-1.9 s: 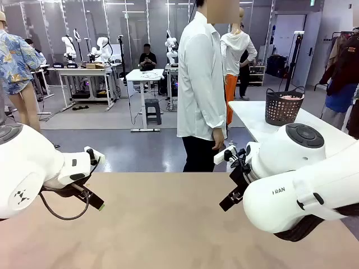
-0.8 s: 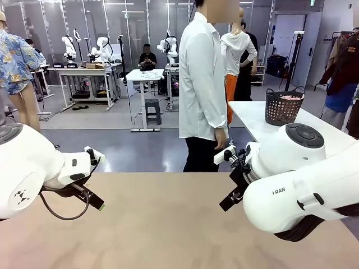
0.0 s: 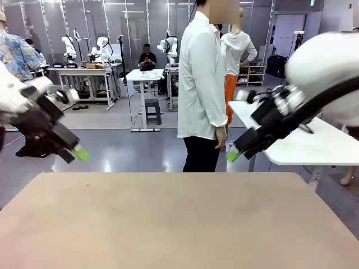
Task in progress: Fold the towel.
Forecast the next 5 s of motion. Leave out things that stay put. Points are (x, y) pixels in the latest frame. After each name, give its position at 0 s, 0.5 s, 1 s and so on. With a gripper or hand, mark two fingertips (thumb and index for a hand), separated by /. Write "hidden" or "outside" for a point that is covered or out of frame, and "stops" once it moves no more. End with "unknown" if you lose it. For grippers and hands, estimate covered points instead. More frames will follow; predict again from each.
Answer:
black perforated basket: (284, 108) (284, 108) (284, 108) (284, 108) (282, 107) (257, 114) (229, 127) (210, 131) (224, 147) (251, 164) (269, 172)
pink towel: hidden (285, 107) (285, 107) (285, 107) (282, 106) (257, 114) (228, 126) (210, 131) (226, 148) (250, 146) (192, 130)
hand on the left: (225, 145)/(221, 150) (226, 141)/(222, 147) (244, 125)/(241, 130) (270, 103)/(270, 108) (273, 101)/(277, 110) (241, 107)/(246, 116) (209, 113)/(211, 124) (187, 112)/(182, 119) (212, 127)/(211, 137) (243, 123)/(240, 132) (181, 107)/(171, 118)
hand on the right: outside outside outside outside outside (229, 100)/(234, 105) (219, 107)/(224, 111) (215, 106)/(221, 111) (233, 116)/(248, 130) (263, 128)/(279, 138) (274, 138)/(287, 147)
robot's left gripper: (86, 160)/(74, 161) outside outside outside stops
robot's right gripper: (246, 159)/(230, 159) (304, 146)/(304, 127) outside outside stops

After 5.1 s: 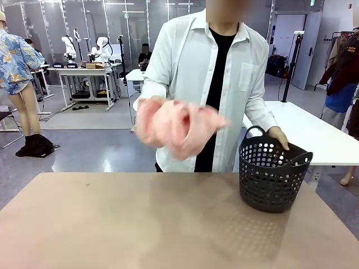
pink towel: (177, 126) (165, 208) (159, 205) (157, 199) (161, 192) (161, 180) (159, 167) (156, 172) (157, 170) (162, 169) (162, 167)
hand on the left: (164, 104)/(153, 115) (160, 184)/(150, 196) (147, 177)/(138, 187) (137, 169)/(130, 178) (142, 158)/(137, 164) (116, 135)/(117, 142) (80, 109)/(86, 119) (75, 123)/(82, 132) (73, 117)/(80, 127) (81, 112)/(86, 120) (79, 110)/(84, 118)
hand on the right: (275, 140)/(288, 149) (282, 138)/(298, 146) (218, 175)/(227, 183) (192, 164)/(192, 172) (196, 134)/(194, 138) (211, 122)/(207, 127) (229, 112)/(220, 119) (227, 117)/(218, 126) (226, 114)/(218, 123) (233, 110)/(227, 119) (235, 109)/(228, 118)
robot's right gripper: outside outside outside outside outside outside outside outside outside (336, 53)/(328, 81) (305, 48)/(304, 78)

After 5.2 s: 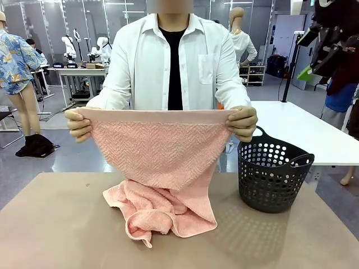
hand on the left: (79, 109)/(84, 118) (77, 110)/(82, 118) (76, 108)/(81, 116) (76, 106)/(81, 114) (75, 104)/(80, 111) (73, 102)/(79, 109) (71, 99)/(74, 106) (71, 98)/(74, 105) (72, 97)/(74, 105) (77, 110)/(76, 119) (95, 140)/(91, 150)
hand on the right: (236, 109)/(228, 118) (236, 108)/(229, 117) (237, 105)/(230, 114) (237, 103)/(231, 112) (238, 101)/(232, 109) (237, 99)/(231, 107) (235, 98)/(229, 106) (234, 98)/(228, 105) (234, 97)/(228, 104) (230, 113)/(225, 122) (221, 142)/(217, 152)
robot's left gripper: outside outside (22, 93)/(38, 70) (69, 103)/(84, 84) (89, 115)/(102, 96) (95, 123)/(105, 105) (104, 127)/(105, 124) (103, 125)/(106, 121) (103, 123)/(104, 122) stops
robot's right gripper: (303, 48)/(301, 78) (304, 48)/(304, 79) (265, 51)/(273, 76) (238, 67)/(247, 91) (222, 81)/(230, 105) (208, 102)/(215, 122) (208, 122)/(209, 123) (208, 119)/(210, 125) (208, 122)/(208, 122) stops

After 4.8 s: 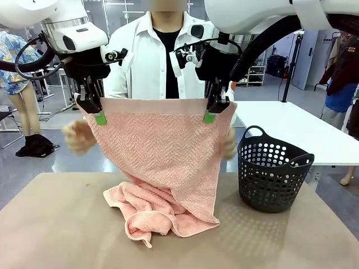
pink towel: (161, 161) (161, 163) (161, 160) (161, 150) (161, 145) (157, 153) (155, 156) (157, 153) (155, 154) (152, 156) (155, 151)
hand on the left: (81, 123)/(77, 133) (116, 167)/(110, 176) (142, 187)/(136, 195) (156, 172)/(150, 180) (168, 155)/(162, 163) (167, 134)/(163, 142) (159, 111)/(156, 120) (140, 86)/(136, 95) (121, 82)/(116, 90) (102, 82)/(97, 90) (105, 80)/(100, 86)
hand on the right: (227, 130)/(222, 140) (213, 160)/(208, 171) (202, 174)/(197, 184) (197, 164)/(191, 172) (193, 154)/(185, 161) (193, 149)/(185, 155) (194, 142)/(186, 148) (195, 133)/(188, 141) (206, 123)/(199, 131) (218, 112)/(213, 121) (217, 105)/(214, 114)

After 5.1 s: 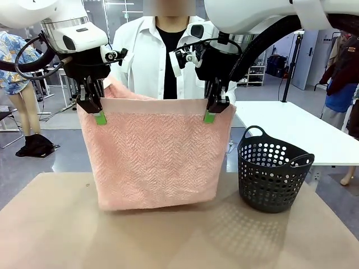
hand on the left: (106, 79)/(100, 85) (107, 71)/(101, 77) (103, 74)/(97, 81) (93, 88)/(88, 97) (86, 92)/(85, 101) (79, 97)/(81, 106) (77, 98)/(81, 107) (81, 94)/(87, 104) (73, 91)/(87, 100) (64, 88)/(86, 95) (60, 86)/(85, 93)
hand on the right: (217, 103)/(214, 113) (217, 96)/(216, 105) (226, 98)/(225, 106) (225, 92)/(225, 100) (228, 96)/(225, 104) (232, 100)/(225, 108) (234, 100)/(225, 109) (233, 94)/(227, 104) (232, 91)/(227, 100) (232, 88)/(226, 96) (232, 86)/(226, 94)
robot's left gripper: (104, 123)/(104, 123) (104, 123)/(104, 123) (104, 123)/(104, 123) (104, 123)/(104, 123) (104, 123)/(104, 123) (104, 123)/(104, 123) (101, 127)/(106, 117) (98, 120)/(105, 106) (95, 94)/(104, 73) (104, 100)/(111, 80) (112, 109)/(115, 100)
robot's right gripper: (207, 121)/(208, 122) (207, 121)/(208, 122) (207, 122)/(208, 122) (207, 122)/(208, 122) (207, 122)/(208, 122) (207, 122)/(208, 122) (206, 110)/(211, 126) (206, 108)/(211, 122) (208, 79)/(214, 96) (205, 82)/(211, 98) (202, 98)/(207, 110)

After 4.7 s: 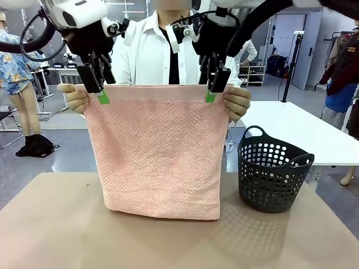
pink towel: (158, 150) (158, 149) (158, 149) (158, 149) (157, 150) (158, 150) (158, 140) (158, 128) (157, 122) (157, 112) (156, 115)
hand on the left: (61, 87)/(86, 94) (59, 85)/(85, 92) (58, 84)/(83, 92) (62, 91)/(86, 99) (88, 123)/(101, 132) (108, 195)/(106, 203) (113, 183)/(113, 191) (119, 132)/(119, 142) (122, 105)/(121, 115) (120, 84)/(113, 90) (94, 80)/(90, 89)
hand on the right: (232, 87)/(226, 95) (232, 85)/(226, 93) (232, 83)/(227, 91) (230, 92)/(224, 101) (218, 134)/(210, 146) (216, 193)/(217, 202) (217, 177)/(216, 187) (221, 132)/(218, 142) (223, 113)/(221, 124) (224, 82)/(227, 92) (225, 81)/(231, 89)
robot's left gripper: (107, 103)/(114, 85) (112, 108)/(113, 105) stops
robot's right gripper: (202, 87)/(208, 102) (206, 108)/(206, 109) stops

